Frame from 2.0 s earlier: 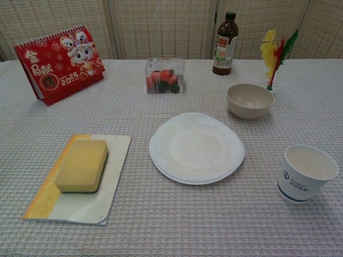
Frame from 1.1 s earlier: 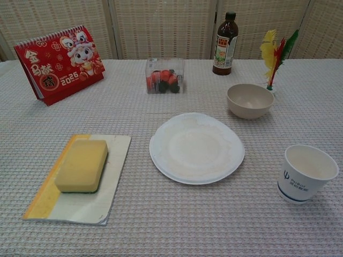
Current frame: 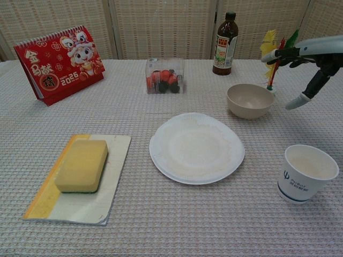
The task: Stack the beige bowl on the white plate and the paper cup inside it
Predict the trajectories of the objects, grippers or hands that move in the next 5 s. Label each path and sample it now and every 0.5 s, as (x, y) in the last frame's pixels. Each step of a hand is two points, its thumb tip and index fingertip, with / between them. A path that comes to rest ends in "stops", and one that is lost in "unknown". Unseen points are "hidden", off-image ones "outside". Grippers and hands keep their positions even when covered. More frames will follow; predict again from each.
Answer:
beige bowl: (250, 101) (250, 101) (250, 101) (250, 101) (250, 101) (250, 89) (227, 98) (210, 117) (204, 133) (207, 135) (208, 136)
five-fingered robot hand: (287, 108)/(263, 60) (266, 109)/(248, 68) (249, 109)/(233, 73) (248, 110)/(233, 76) (244, 112)/(233, 80) (244, 97)/(230, 61) (223, 109)/(205, 67) (207, 131)/(185, 85) (203, 148)/(179, 101) (209, 147)/(181, 100) (239, 138)/(199, 88)

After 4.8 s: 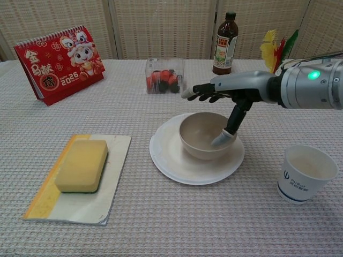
white paper cup: (305, 173) (305, 173) (305, 173) (305, 173) (305, 173) (305, 173) (302, 169) (275, 120) (235, 106) (214, 115) (212, 122)
five-fingered robot hand: (212, 144)/(182, 96) (279, 129)/(224, 74) (329, 141)/(258, 84) (342, 180)/(271, 125) (342, 194)/(271, 143) (337, 192)/(273, 151) (322, 179)/(277, 154) (292, 127)/(254, 105) (248, 113)/(217, 91) (222, 122)/(198, 100) (219, 127)/(197, 106)

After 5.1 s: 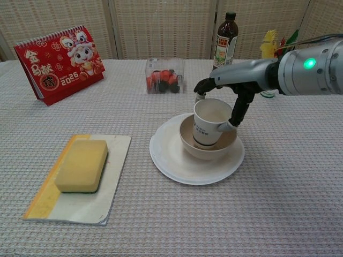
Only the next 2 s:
white paper cup: (212, 123) (209, 130) stops
five-fingered robot hand: (219, 128)/(197, 108) (226, 141)/(192, 98) (269, 107)/(231, 50) (335, 85)/(317, 0) outside

